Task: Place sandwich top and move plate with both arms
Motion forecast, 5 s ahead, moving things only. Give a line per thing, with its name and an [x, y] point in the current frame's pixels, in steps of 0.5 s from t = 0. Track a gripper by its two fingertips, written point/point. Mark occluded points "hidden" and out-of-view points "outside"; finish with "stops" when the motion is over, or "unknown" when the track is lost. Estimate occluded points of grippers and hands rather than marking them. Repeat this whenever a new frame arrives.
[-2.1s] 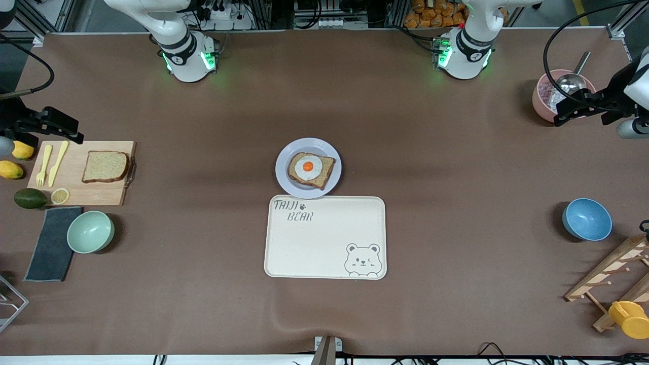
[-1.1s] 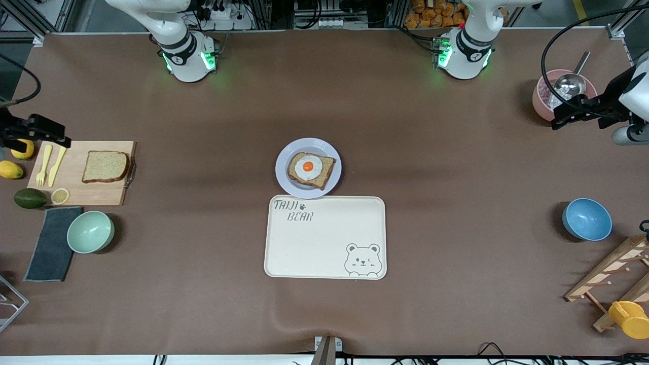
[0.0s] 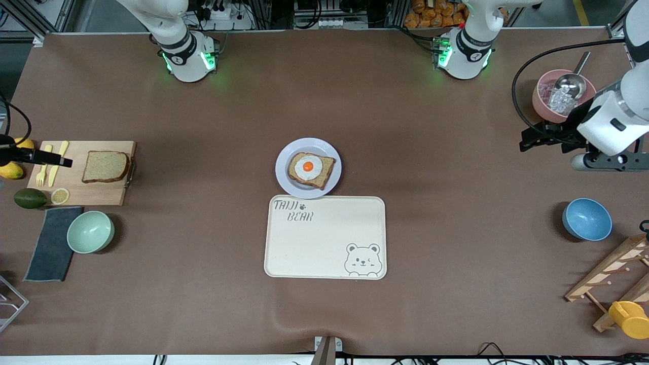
plain bread slice: [105, 166] [105, 166] [105, 166] [105, 166] [105, 166] [105, 166] [105, 166] [105, 167] [104, 169] [106, 174] [127, 189]
robot's left gripper: [522, 148]/[561, 149] [503, 157]/[540, 160] [469, 170]/[505, 173] [452, 173]/[487, 175] [448, 172]/[483, 173] [444, 171]/[479, 173] [433, 174]/[467, 177] stops
robot's right gripper: [46, 162]/[70, 164] [51, 168]/[72, 171] [62, 169]/[79, 171] [71, 171]/[86, 171] [70, 172]/[84, 170] [81, 171]/[90, 170] [85, 171]/[91, 170] [88, 170]/[90, 170] [87, 171]/[88, 171] [86, 177]/[87, 176] [103, 196]/[105, 196]

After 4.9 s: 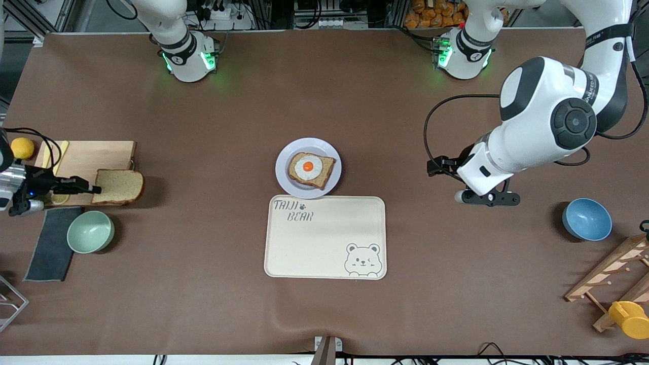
plain bread slice: [118, 187] [151, 196] [194, 194] [233, 191] [272, 184] [299, 173] [309, 166] stops
robot's left gripper: [431, 173]/[463, 175] [434, 175]/[467, 176] [435, 175]/[467, 176] [434, 174]/[467, 176] [434, 174]/[467, 176] [434, 173]/[467, 175] [434, 173]/[466, 175] [441, 173]/[473, 176] [442, 172]/[474, 175] [423, 167]/[451, 169] [393, 167]/[416, 165]
robot's right gripper: [98, 190]/[99, 190] [129, 202]/[130, 201] [174, 200]/[175, 199] [211, 197]/[212, 197] [257, 188]/[259, 187] [282, 175]/[284, 175] [290, 169]/[291, 169] [294, 165]/[295, 165] [290, 165]/[297, 165] [288, 166]/[297, 165] [278, 169]/[292, 168]

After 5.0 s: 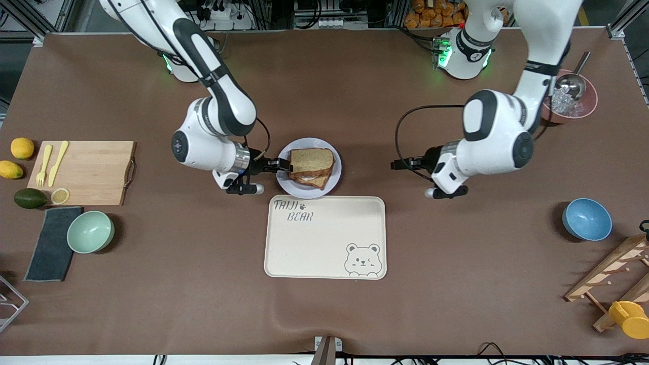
robot's left gripper: [392, 167]/[415, 165] [367, 161]/[384, 159] [354, 162]/[366, 162] [344, 167]/[351, 168] [341, 165]/[345, 167] [342, 169]/[346, 171] [340, 171]/[343, 173] [338, 171]/[342, 174] [337, 170]/[339, 172] [335, 171]/[336, 171] [330, 169]/[330, 170]
robot's right gripper: [278, 169]/[292, 168] [252, 184]/[267, 183] [204, 203]/[220, 203] [123, 215]/[150, 211] [64, 195]/[100, 188] outside/[39, 120] [14, 142]/[58, 134] [22, 142]/[67, 135] stops

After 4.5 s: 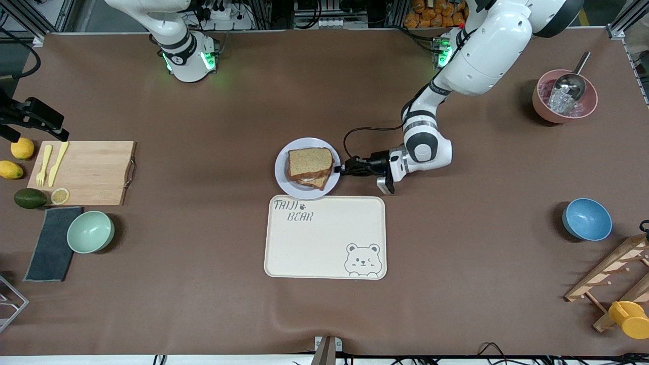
plain bread slice: [309, 162] [303, 162] [297, 161] [303, 175] [315, 196] [332, 218] [344, 223] [342, 227] stops
white round plate: [307, 168] [302, 169] [296, 169] [302, 183] [315, 204] [333, 226] [346, 231] stops
bread slice with fried egg: [310, 170] [305, 171] [299, 171] [305, 185] [318, 206] [336, 228] [348, 232] stops
robot's left gripper: [335, 171]/[336, 171] [330, 169]/[330, 170] [324, 168]/[324, 169] [328, 176]/[328, 176] [347, 200]/[347, 201] [365, 218]/[365, 218] [376, 223]/[376, 224] [373, 227]/[373, 227] [376, 228]/[377, 230] [377, 226]/[381, 230] [381, 227]/[387, 229]

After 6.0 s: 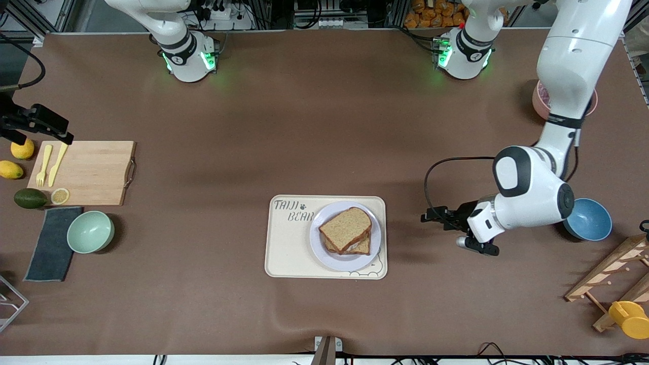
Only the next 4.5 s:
robot's left gripper: [422, 220]/[443, 227] [459, 212]/[487, 224] [502, 191]/[541, 202] [523, 161]/[568, 161] [520, 158]/[566, 155] [545, 139]/[589, 133] [552, 128]/[596, 123] [556, 125]/[601, 122] stops

